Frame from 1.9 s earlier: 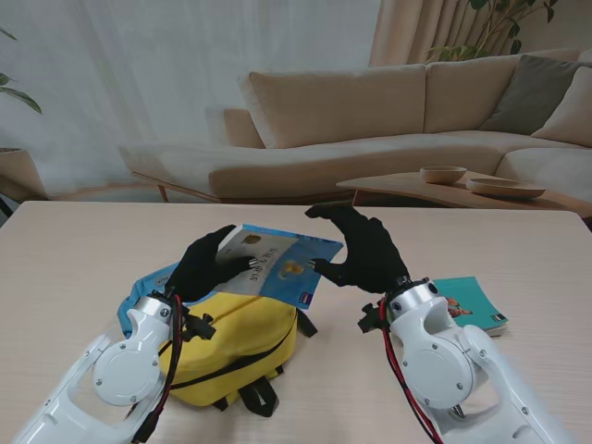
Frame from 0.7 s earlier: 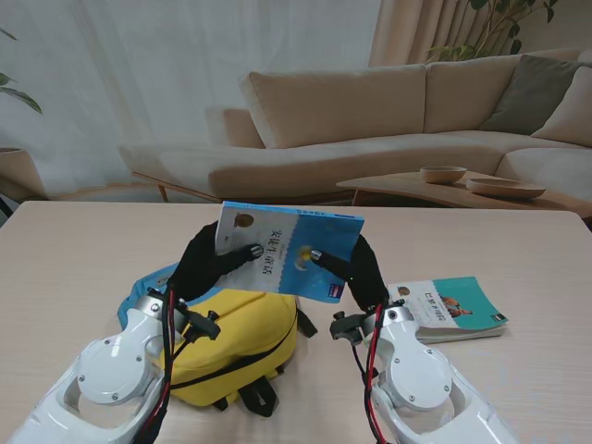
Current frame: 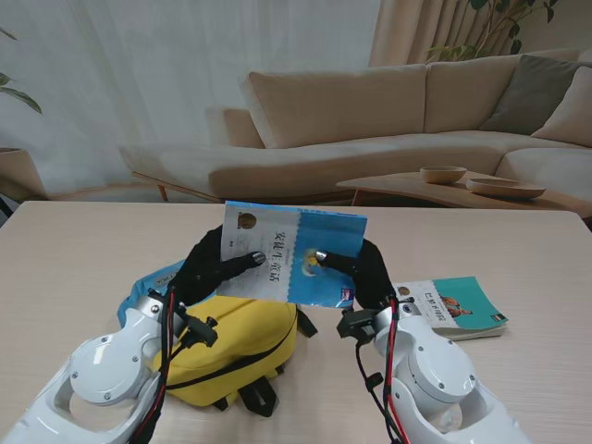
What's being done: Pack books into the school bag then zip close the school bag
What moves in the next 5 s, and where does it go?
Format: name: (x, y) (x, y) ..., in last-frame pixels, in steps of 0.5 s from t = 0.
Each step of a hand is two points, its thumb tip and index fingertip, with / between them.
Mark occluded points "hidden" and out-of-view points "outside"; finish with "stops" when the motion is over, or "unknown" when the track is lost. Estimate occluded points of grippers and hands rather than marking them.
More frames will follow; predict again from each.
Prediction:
blue and white book: (291, 254) (303, 243) (318, 239) (325, 237) (329, 250) (323, 291) (290, 335) (261, 341) (236, 329) (227, 318) (215, 312)
left robot hand: (264, 257)/(239, 228) (243, 297)/(237, 253) (240, 350)/(242, 308) (233, 360)/(240, 335) (229, 332)/(234, 316) (212, 296)/(218, 281) (204, 275)/(208, 260) (206, 270)/(208, 254) (213, 271)/(213, 256) (217, 276)/(218, 260) (222, 279)/(222, 263)
right robot hand: (317, 256)/(338, 241) (329, 245)/(351, 237) (343, 241)/(364, 233) (350, 240)/(370, 232) (354, 249)/(374, 239) (347, 281)/(365, 265) (314, 319)/(331, 300) (284, 326)/(302, 308) (257, 318)/(277, 302) (243, 308)/(263, 293) (230, 305)/(250, 288)

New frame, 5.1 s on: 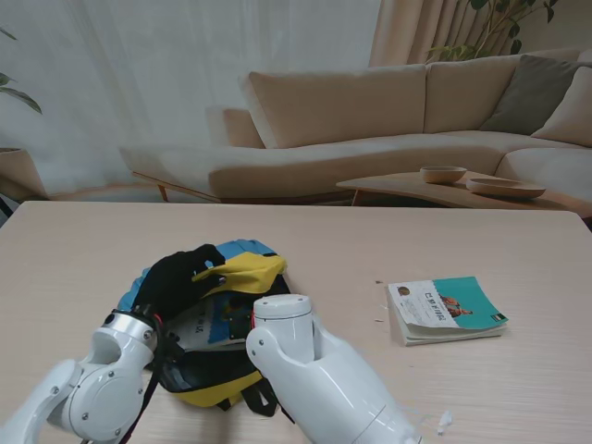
yellow and blue school bag: (210, 322) (209, 321) (209, 321) (212, 323) (216, 325) (218, 326) stops
left robot hand: (223, 279)/(223, 264) (221, 284)/(220, 268) (220, 285)/(219, 270) (220, 284)/(219, 268) (221, 281)/(219, 263) (223, 278)/(220, 260) (222, 276)/(220, 259) (226, 296)/(225, 278) (232, 329)/(232, 310) (237, 343)/(239, 321) (242, 329)/(246, 304)
right robot hand: (228, 304)/(248, 288) (221, 303)/(240, 286) (220, 305)/(239, 284) (224, 308)/(242, 284) (225, 316)/(244, 288) (226, 330)/(242, 295) (262, 327)/(263, 292) (295, 317)/(289, 279) (328, 304)/(321, 259) (360, 293)/(352, 248) (392, 284)/(384, 249)

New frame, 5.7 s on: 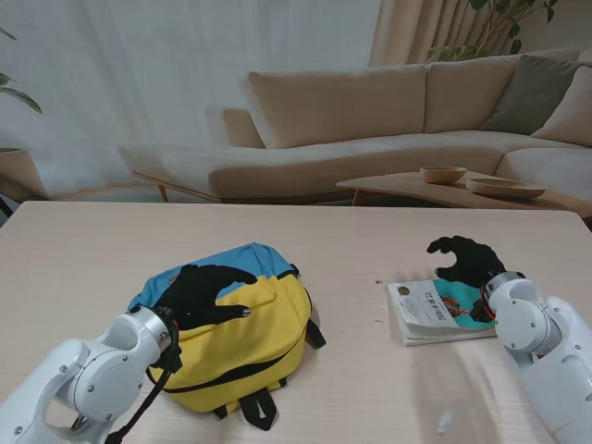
teal and white book: (447, 308) (447, 309) (447, 309) (447, 311) (448, 312) (451, 321) (457, 328) (457, 329) (458, 331) (459, 333) (460, 337)
left robot hand: (249, 312)/(255, 280) (248, 312)/(254, 281) (247, 312)/(253, 282) (246, 313)/(252, 283) (245, 313)/(250, 284) (244, 315)/(250, 284) (243, 316)/(249, 285) (243, 317)/(249, 286) (242, 318)/(248, 287) stops
right robot hand: (437, 272)/(428, 251) (445, 283)/(431, 257) (454, 295)/(435, 263) (460, 302)/(438, 269) (461, 299)/(441, 274) (461, 300)/(446, 287) (462, 303)/(444, 285) (465, 310)/(442, 277) (467, 320)/(441, 282) (469, 330)/(441, 287) (470, 333)/(443, 292)

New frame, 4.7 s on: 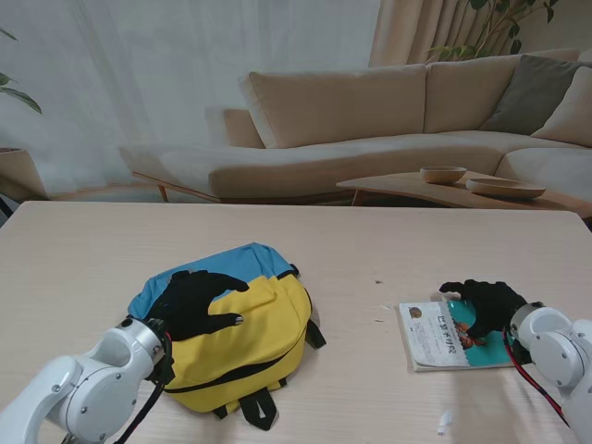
teal and white book: (459, 334) (461, 339) (463, 343) (464, 342) (463, 330) (448, 303) (419, 270) (383, 256) (340, 270) (307, 278) (302, 278)
left robot hand: (241, 320)/(247, 289) (240, 322)/(246, 289) (240, 323)/(246, 290) (239, 323)/(245, 290) (239, 323)/(245, 290) (241, 321)/(248, 287) (250, 313)/(256, 274) (261, 301)/(268, 258) (276, 289)/(282, 247) (285, 280)/(285, 248) (282, 276)/(278, 245)
right robot hand: (470, 334)/(440, 290) (470, 332)/(444, 294) (470, 329)/(449, 300) (470, 324)/(454, 304) (470, 311)/(452, 291) (465, 290)/(448, 268) (443, 261)/(430, 239) (410, 247)/(399, 225) (371, 257)/(360, 237) (339, 265)/(329, 247) (334, 264)/(324, 245)

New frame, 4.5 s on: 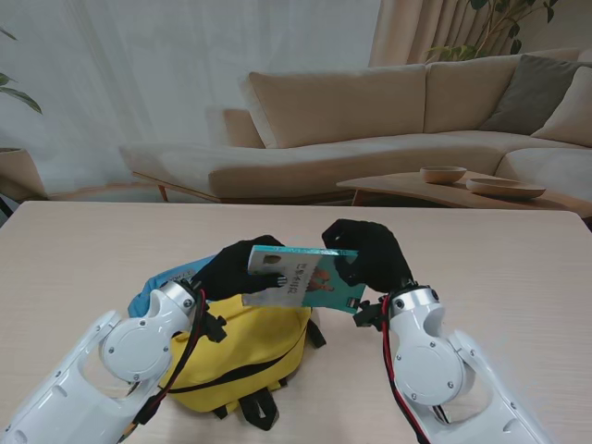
teal and white book: (306, 278) (302, 277) (283, 271) (281, 254) (285, 243) (299, 246) (308, 251) (316, 251) (334, 237) (340, 236) (341, 247)
left robot hand: (285, 280)/(284, 249) (282, 276)/(278, 245) (262, 269)/(244, 237) (260, 254)/(239, 224) (263, 243)/(238, 216) (273, 244)/(247, 218) (279, 249)/(254, 223) (268, 268)/(254, 237) (243, 317)/(251, 282) (240, 359)/(248, 324) (235, 341)/(242, 316)
right robot hand: (339, 265)/(328, 247) (334, 264)/(324, 245) (339, 255)/(334, 211) (346, 249)/(351, 205) (347, 244)/(359, 203) (339, 247)/(355, 217) (335, 253)/(359, 233) (344, 247)/(367, 235) (361, 235)/(385, 226) (367, 234)/(390, 226) (368, 243)/(390, 233)

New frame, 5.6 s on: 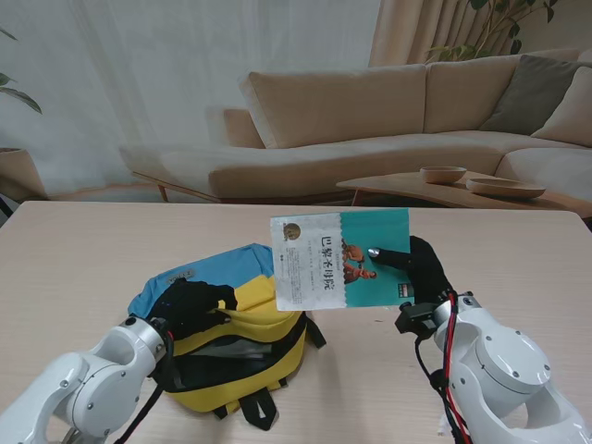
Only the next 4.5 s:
teal and white book: (342, 260) (325, 304) (297, 337) (265, 348) (233, 358) (220, 349) (219, 332) (215, 317) (208, 309) (206, 308)
left robot hand: (229, 319)/(234, 307) (213, 284)/(216, 272) (207, 263)/(209, 251) (212, 256)/(213, 246) (213, 262)/(215, 250) (211, 268)/(213, 257) (214, 275)/(215, 265) (216, 281)/(218, 271) stops
right robot hand: (369, 253)/(391, 241) (351, 291)/(371, 274) (322, 319)/(342, 300) (288, 330)/(308, 312) (257, 338)/(278, 320) (242, 331)/(263, 314) (238, 319)/(259, 303) (232, 308)/(253, 292) (225, 303)/(245, 286) (227, 307)/(246, 288)

